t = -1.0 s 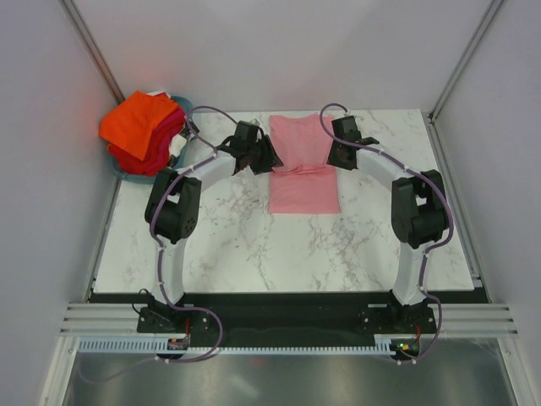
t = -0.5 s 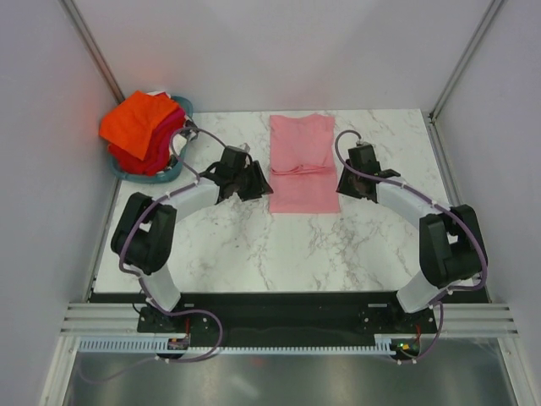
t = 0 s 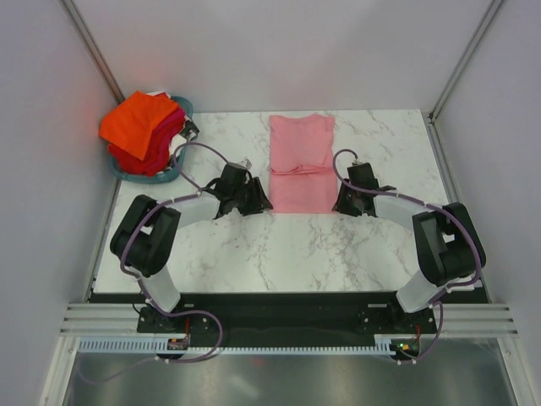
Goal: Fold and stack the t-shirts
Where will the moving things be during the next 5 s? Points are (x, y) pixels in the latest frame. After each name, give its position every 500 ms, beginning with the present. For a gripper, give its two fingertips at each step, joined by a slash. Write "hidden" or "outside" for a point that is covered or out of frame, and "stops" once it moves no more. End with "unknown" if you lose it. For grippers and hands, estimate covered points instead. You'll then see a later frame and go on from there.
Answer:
pink t-shirt: (303, 165) (303, 165) (302, 165) (302, 168) (300, 181) (299, 180) (299, 180) (298, 178) (297, 172) stops
robot's left gripper: (263, 210)/(272, 207) (264, 212)/(271, 209) (272, 211)/(272, 211) (271, 212)/(271, 212) (264, 225)/(264, 225) (266, 203)/(266, 203) (264, 176)/(264, 176) (262, 159)/(262, 159) (267, 146)/(267, 146) (262, 152)/(274, 145) (256, 160)/(268, 154)
robot's right gripper: (334, 209)/(340, 211) (336, 210)/(336, 210) (336, 210)/(336, 210) (336, 207)/(336, 207) (341, 215)/(341, 215) (342, 189)/(342, 189) (338, 166)/(338, 166) (334, 154)/(334, 154) (332, 145)/(332, 145) (320, 146)/(332, 153) (328, 149)/(340, 156)

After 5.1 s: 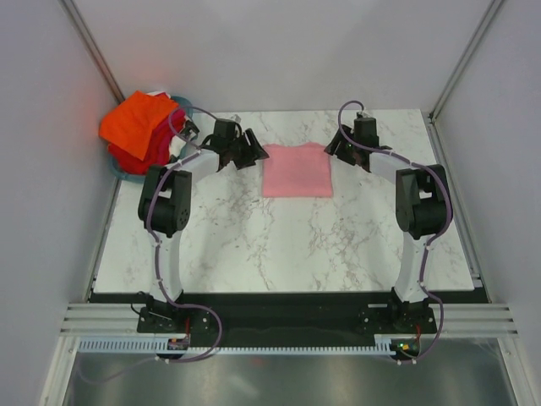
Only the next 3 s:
pink t-shirt: (297, 171) (297, 171) (297, 171) (317, 170) (356, 169) (380, 167) (380, 167)
robot's left gripper: (255, 163)/(268, 156) (259, 161)/(265, 158) (259, 160)/(265, 158) (259, 160)/(264, 157) (259, 158)/(264, 155) (255, 150)/(261, 146) (236, 179)/(249, 174)
robot's right gripper: (327, 150)/(339, 156) (327, 159)/(334, 162) (327, 166)/(332, 168) (334, 170)/(334, 170) (398, 170)/(399, 172) (424, 133)/(445, 150) (341, 159)/(367, 165)

